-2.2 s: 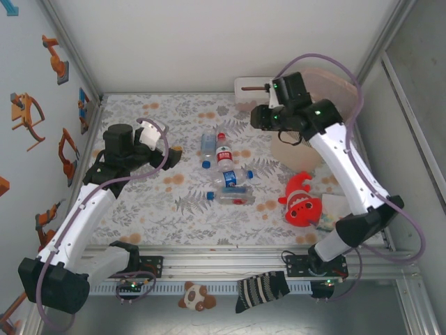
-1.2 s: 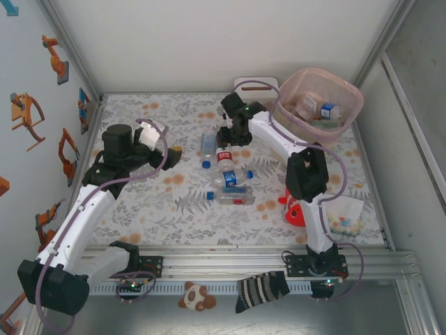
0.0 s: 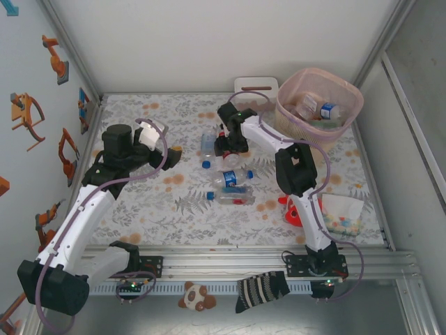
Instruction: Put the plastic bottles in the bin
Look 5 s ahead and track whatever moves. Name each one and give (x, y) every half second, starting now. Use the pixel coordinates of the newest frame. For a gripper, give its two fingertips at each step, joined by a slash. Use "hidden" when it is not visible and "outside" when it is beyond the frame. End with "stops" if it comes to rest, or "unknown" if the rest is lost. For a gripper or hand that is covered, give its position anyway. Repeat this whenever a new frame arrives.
red-label bottle with red cap: (228, 149) (228, 151) (229, 146) (236, 125) (265, 94) (306, 89) (326, 106) (337, 117) stops
robot's right gripper: (222, 154)/(237, 152) (223, 154)/(237, 152) (225, 153)/(238, 151) (227, 127)/(241, 126) (257, 94)/(273, 94) (306, 84)/(323, 88) (322, 102)/(339, 108) (330, 118)/(345, 123) (330, 117)/(346, 123) (328, 108)/(349, 117) (338, 99)/(353, 106)

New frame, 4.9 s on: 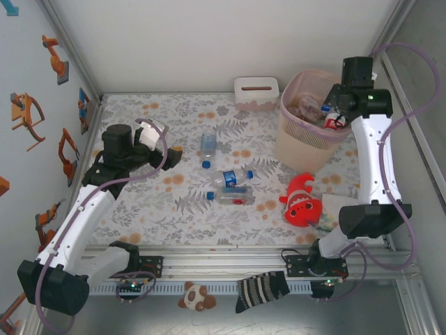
robot's right gripper: (338, 98)/(355, 107) (331, 103)/(342, 108) (329, 108)/(338, 112) (331, 105)/(340, 109) (312, 105)/(323, 108) (262, 144)/(271, 140) (245, 185)/(250, 172) (237, 195)/(239, 181) (236, 202)/(237, 187) (235, 202)/(235, 189) (235, 203)/(236, 192)

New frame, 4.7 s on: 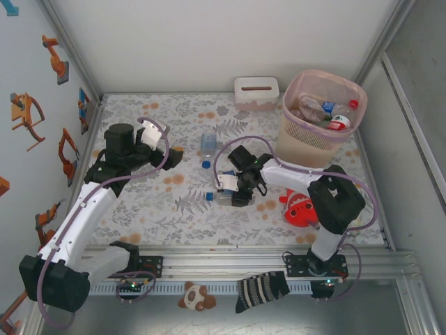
clear bottle with light blue cap and red logo: (231, 198) (231, 195) (250, 159) (273, 123) (306, 100) (323, 90) (327, 91) (313, 90) (308, 95) (303, 100) (299, 100)
robot's right gripper: (234, 202)/(235, 190) (235, 200)/(236, 190) (241, 174)/(243, 162) (274, 129)/(281, 117) (309, 100)/(319, 89) (325, 96)/(336, 84) (325, 96)/(337, 92) (312, 90)/(320, 96) (298, 95)/(306, 104) (303, 95)/(315, 107) (302, 91)/(306, 96)

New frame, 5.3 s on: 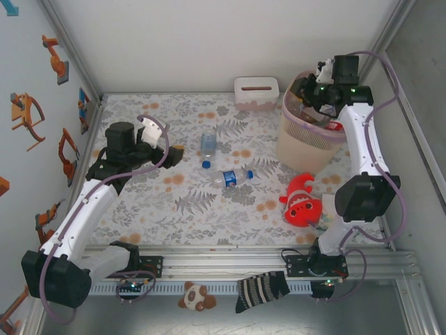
dark-blue-label bottle: (232, 177) (232, 177) (232, 177) (232, 177) (232, 177) (232, 177) (232, 178) (232, 179) (233, 180) (234, 173) (238, 151)
robot's right gripper: (291, 90)/(294, 94) (293, 96)/(296, 99) (290, 93)/(294, 97) (257, 118)/(263, 115) (244, 149)/(247, 138) (234, 170)/(232, 155) (232, 184)/(228, 169) (231, 187)/(228, 174) (231, 188)/(228, 176) (230, 180)/(229, 169) (229, 156)/(231, 143)

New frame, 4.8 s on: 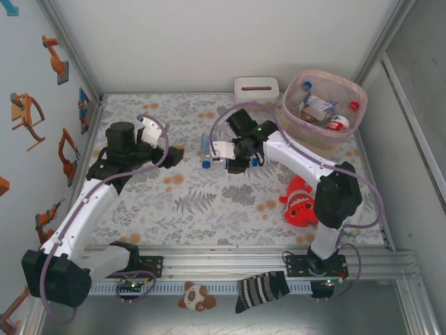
dark-blue-label bottle: (236, 163) (242, 133) (287, 105) (330, 88) (325, 98) (318, 101) stops
robot's left gripper: (161, 135)/(181, 147) (161, 135)/(181, 147) (161, 135)/(181, 147) (161, 135)/(181, 147) (161, 135)/(181, 147) (161, 135)/(181, 147) (161, 135)/(181, 147) (161, 135)/(181, 147) (173, 128)/(192, 135) (193, 133)/(212, 137) (202, 145)/(219, 147)
robot's right gripper: (230, 168)/(231, 156) (234, 136)/(239, 122) (277, 98)/(287, 85) (321, 83)/(336, 79) (323, 89)/(330, 98) (314, 86)/(322, 100) (319, 88)/(329, 103) (329, 82)/(338, 95) (324, 90)/(332, 100) (328, 94)/(337, 104) (325, 101)/(333, 111)

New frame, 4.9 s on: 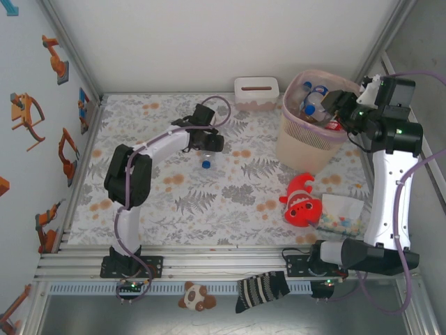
pale-label bottle with blue cap: (208, 147) (208, 147) (214, 135) (225, 112) (228, 104) (226, 110) (223, 115) (224, 115) (226, 110) (280, 77) (324, 82)
robot's left gripper: (202, 143)/(219, 145) (202, 151)/(216, 153) (207, 146)/(219, 148) (220, 116)/(230, 121) (228, 104)/(231, 116) (229, 119)/(226, 138) (226, 122)/(222, 142) (223, 119)/(221, 143) (214, 111)/(217, 143) (212, 112)/(216, 143) (208, 114)/(214, 144)
robot's right gripper: (325, 101)/(334, 111) (325, 101)/(334, 111) (322, 102)/(330, 111) (303, 101)/(313, 103) (270, 114)/(277, 101) (241, 131)/(242, 104) (225, 140)/(225, 113) (223, 134)/(223, 115) (226, 122)/(231, 107) (278, 78)/(291, 74) (321, 81)/(331, 85)

